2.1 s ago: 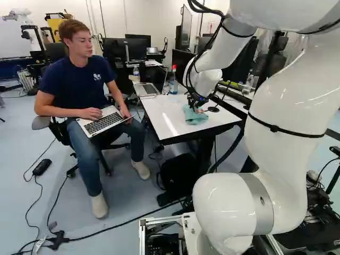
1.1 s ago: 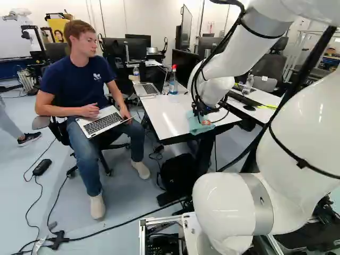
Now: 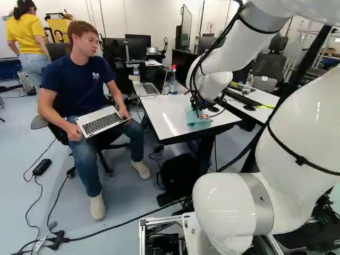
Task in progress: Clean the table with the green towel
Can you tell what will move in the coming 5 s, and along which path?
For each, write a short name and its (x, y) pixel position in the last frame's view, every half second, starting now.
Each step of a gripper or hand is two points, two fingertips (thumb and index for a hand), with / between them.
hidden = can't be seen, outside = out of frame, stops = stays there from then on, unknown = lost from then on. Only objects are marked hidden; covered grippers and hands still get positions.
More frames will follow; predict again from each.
green towel: (198, 118) (194, 110) (190, 106) (186, 103) (183, 102) (179, 100) (177, 101) stops
hand on the left: (82, 132)/(80, 138) (84, 132)/(82, 138) (86, 133)/(86, 140) (86, 132)/(87, 140) (84, 132)/(85, 140) (82, 131)/(82, 141) (81, 131)/(81, 141) (81, 131)/(82, 141) (81, 131)/(82, 141) (84, 127)/(84, 135) (86, 121)/(87, 129)
robot's right gripper: (193, 111)/(195, 111) (190, 103)/(192, 103) (186, 100)/(188, 100) (182, 97)/(184, 97) (179, 94)/(180, 94) (175, 92)/(177, 92) (174, 95)/(176, 95) (174, 98)/(176, 98) (174, 99)/(176, 99) stops

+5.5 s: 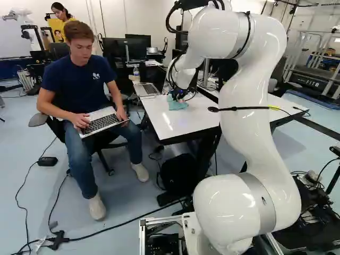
hand on the left: (89, 115)/(89, 123) (96, 113)/(98, 119) (100, 112)/(102, 117) (101, 112)/(102, 116) (102, 111)/(104, 115) stops

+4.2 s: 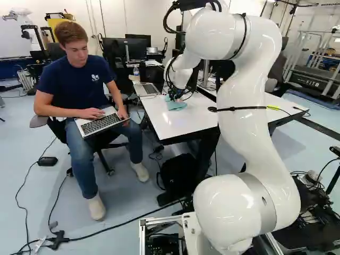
green towel: (175, 103) (178, 102) (179, 101) (175, 101) (174, 103) (176, 105) (178, 108) (181, 110) stops
robot's right gripper: (171, 101)/(173, 101) (175, 102)/(177, 102) (175, 99)/(177, 99) (170, 98)/(172, 98) (169, 100)/(171, 100) (172, 102)/(174, 102) (174, 103)/(176, 103) (177, 106)/(179, 106) (180, 108)/(182, 108) (180, 107)/(182, 108) (179, 104)/(180, 104)

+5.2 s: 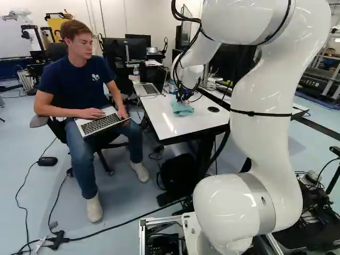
green towel: (182, 107) (181, 105) (179, 102) (178, 101) (177, 102) stops
robot's right gripper: (178, 103)/(180, 103) (177, 100)/(178, 100) (175, 97)/(176, 97) (174, 97)/(176, 97) (174, 99)/(176, 99) (174, 100)/(176, 100) (174, 102)/(176, 102) (174, 101)/(176, 101) (173, 99)/(174, 99) (169, 98)/(170, 99) (170, 101)/(172, 101)

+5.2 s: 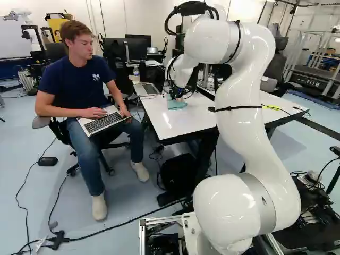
green towel: (176, 103) (181, 102) (181, 100) (177, 99) (174, 100) (174, 103) (174, 106) (176, 109) (179, 113) (182, 114) (185, 111)
robot's right gripper: (172, 102)/(174, 102) (178, 101)/(179, 102) (178, 99)/(179, 99) (172, 98)/(174, 98) (168, 100)/(170, 100) (169, 101)/(171, 102) (170, 103)/(172, 103) (172, 106)/(173, 106) (174, 109)/(176, 109) (176, 111)/(178, 111) (178, 108)/(180, 108)

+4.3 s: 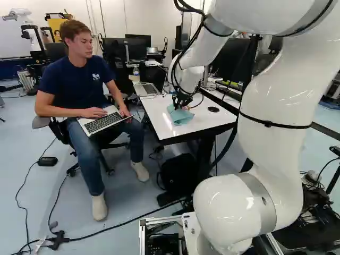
green towel: (180, 115) (184, 112) (188, 109) (191, 106) (195, 104) (196, 104) (197, 103) (200, 102) (202, 102) (203, 103) (201, 109)
robot's right gripper: (176, 111)/(177, 111) (176, 110)/(178, 110) (181, 105)/(183, 105) (188, 100)/(190, 100) (190, 98)/(192, 99) (190, 98)/(192, 99) (193, 98)/(195, 98) (196, 97)/(198, 97) (198, 96)/(200, 96) (200, 95)/(202, 96) (194, 93)/(208, 96)

